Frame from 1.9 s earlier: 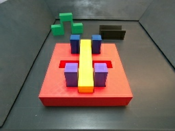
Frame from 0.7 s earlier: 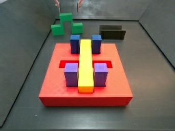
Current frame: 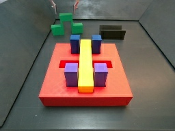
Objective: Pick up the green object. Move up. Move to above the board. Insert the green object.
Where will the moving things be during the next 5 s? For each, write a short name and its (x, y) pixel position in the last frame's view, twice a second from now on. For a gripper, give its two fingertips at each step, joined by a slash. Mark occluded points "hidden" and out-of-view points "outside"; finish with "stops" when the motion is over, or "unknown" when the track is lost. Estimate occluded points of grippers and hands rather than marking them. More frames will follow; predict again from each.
green arch-shaped block: (67, 24) (67, 24) (67, 24) (67, 24) (67, 24) (67, 24) (67, 24) (66, 24) (66, 22) (65, 18) (65, 12)
gripper: (74, 14)/(57, 14) (73, 16)/(56, 15) (73, 18)/(56, 18) (73, 18)/(56, 18) (72, 19)/(56, 19) (72, 20)/(56, 19) (70, 19)/(59, 19) (69, 19)/(62, 19) (69, 19)/(62, 19) (69, 19)/(62, 19) (68, 8)/(60, 8)

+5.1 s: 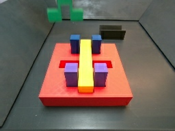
green arch-shaped block: (65, 9) hidden hidden hidden hidden (86, 6) (87, 18) (88, 30) (88, 40) (88, 42) (86, 43)
gripper: (69, 5)/(60, 5) outside outside outside outside outside (97, 20)/(82, 19) (97, 29)/(82, 29) (95, 32)/(81, 31) (95, 33)/(80, 33) (93, 35)/(79, 35)

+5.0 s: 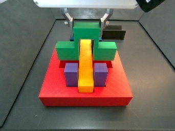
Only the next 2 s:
green arch-shaped block: (86, 43) (86, 46) (87, 49) (87, 51) (86, 52)
gripper: (93, 35)/(79, 35) (92, 37)/(78, 37) (94, 41)/(81, 41) (94, 44)/(80, 43) (93, 47)/(80, 46)

